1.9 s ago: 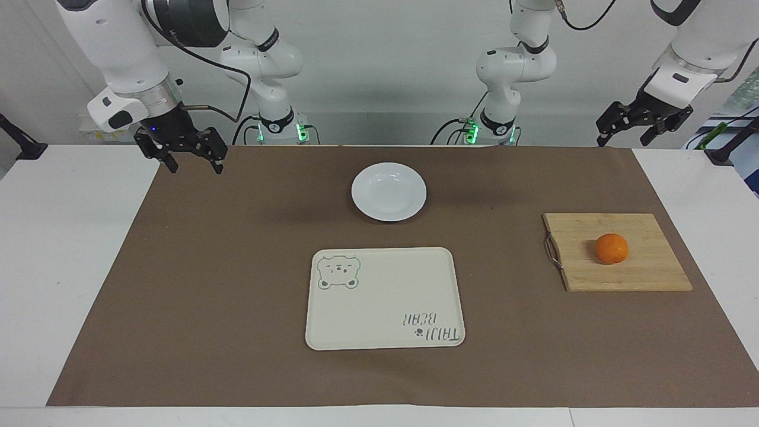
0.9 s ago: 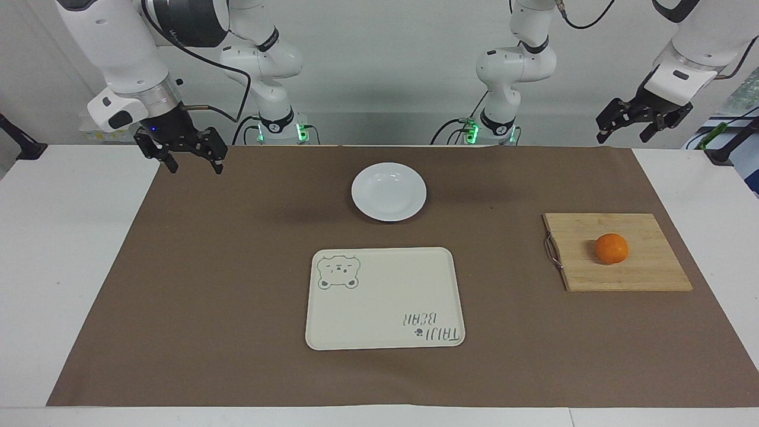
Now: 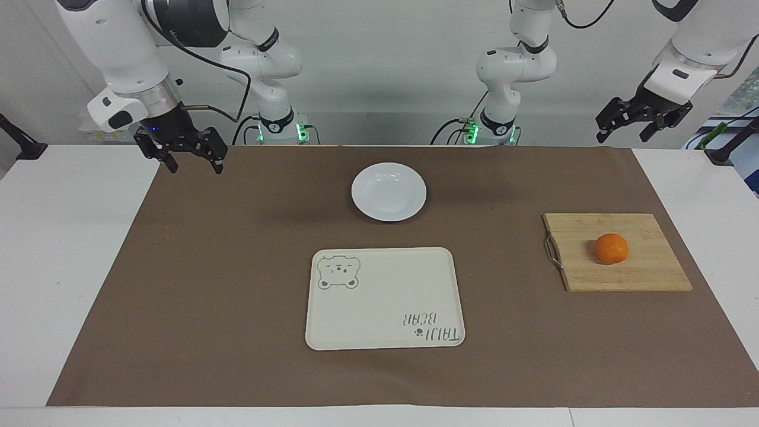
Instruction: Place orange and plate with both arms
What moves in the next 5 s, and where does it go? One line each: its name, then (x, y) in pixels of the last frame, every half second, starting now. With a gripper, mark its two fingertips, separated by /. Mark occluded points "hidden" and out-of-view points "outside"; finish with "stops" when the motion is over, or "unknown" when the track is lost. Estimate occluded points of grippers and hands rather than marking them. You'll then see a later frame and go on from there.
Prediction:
robot's left gripper: (603, 139)/(643, 137) (603, 139)/(644, 137) (601, 139)/(642, 137) (597, 140)/(638, 138) (600, 144)/(640, 142) (607, 180)/(643, 176) (610, 204)/(644, 199) (608, 209)/(643, 205) stops

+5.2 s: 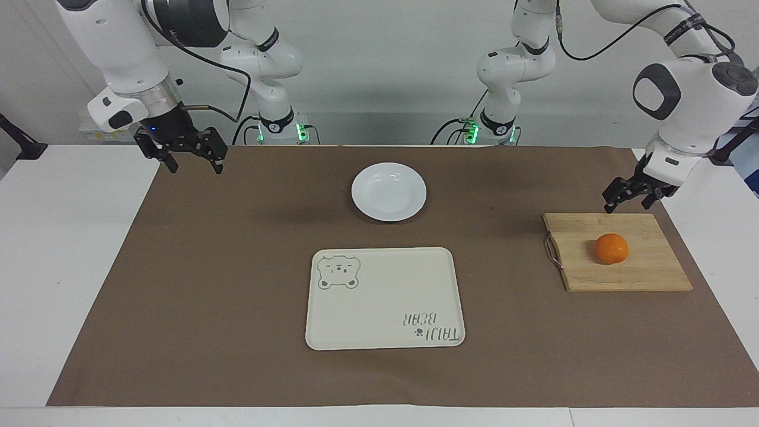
orange: (611, 248) (611, 248) (611, 248) (611, 248) (611, 248) (612, 248) (612, 248) (612, 249) (610, 246) (555, 219) (489, 193)
robot's left gripper: (613, 211)/(648, 207) (624, 229)/(658, 224) (612, 241)/(645, 237) (609, 246)/(640, 242) (604, 247)/(635, 244) (598, 248)/(629, 244) (600, 251)/(631, 247) (601, 252)/(628, 249) (601, 250)/(629, 248) (545, 218)/(574, 218) (477, 194)/(506, 193)

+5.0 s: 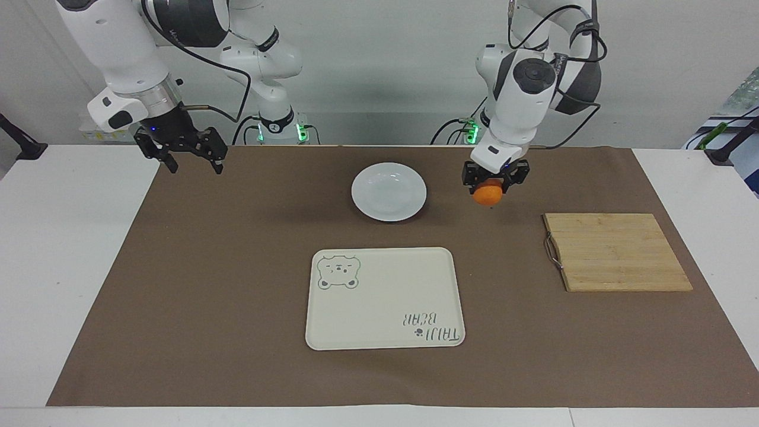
orange: (487, 192) (439, 181) (406, 184) (395, 193) stops
robot's left gripper: (475, 193)/(504, 192) (418, 183)/(444, 180) (381, 194)/(404, 189) (380, 199)/(403, 193) (380, 199)/(407, 191) (404, 196)/(432, 186) (485, 204)/(517, 196) (576, 203)/(612, 199) (610, 153)/(649, 148) (607, 129)/(648, 126) (602, 129)/(643, 127)
robot's right gripper: (177, 169)/(218, 170) (177, 169)/(218, 170) (177, 169)/(218, 170) (176, 169)/(218, 170) (175, 169)/(216, 170) (211, 175)/(250, 167) (272, 201)/(300, 184) (316, 201)/(337, 183) (343, 206)/(360, 193) (354, 203)/(367, 194) (360, 198)/(365, 194)

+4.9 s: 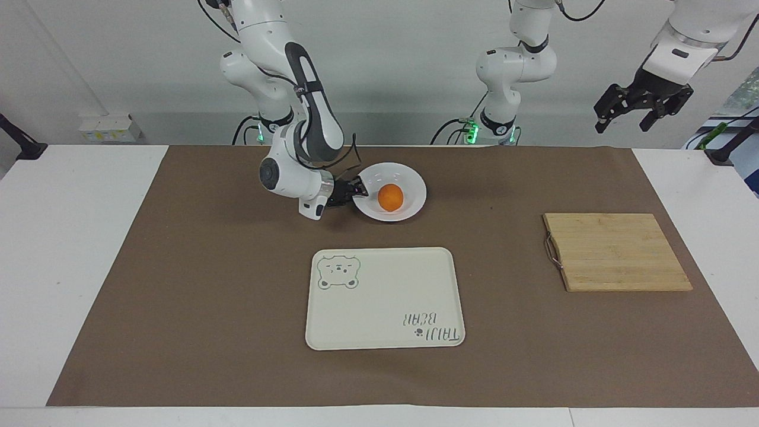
orange: (390, 197) (411, 191) (410, 184) (423, 207) (422, 253) (416, 291) (409, 298) stops
white plate: (389, 191) (395, 191) (395, 192) (405, 215) (401, 258) (395, 294) (390, 299) stops
robot's right gripper: (359, 199)/(366, 194) (367, 193)/(369, 192) (367, 197)/(368, 196) (373, 216)/(375, 215) (370, 250)/(372, 250) (365, 280)/(366, 279) (350, 284)/(360, 281) (322, 284)/(350, 274) (289, 277)/(322, 265) (255, 248)/(294, 241) (232, 218)/(274, 212)

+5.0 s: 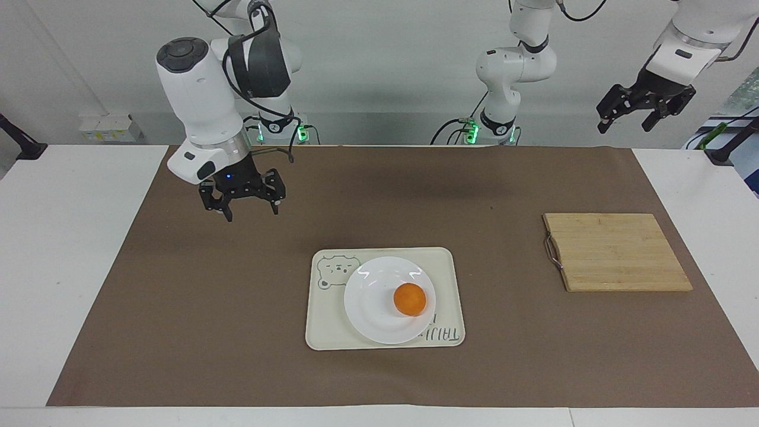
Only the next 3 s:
robot's right gripper: (232, 217)/(274, 211) (217, 199)/(259, 194) (198, 189)/(240, 185) (187, 171)/(231, 167) (187, 161)/(231, 158) stops

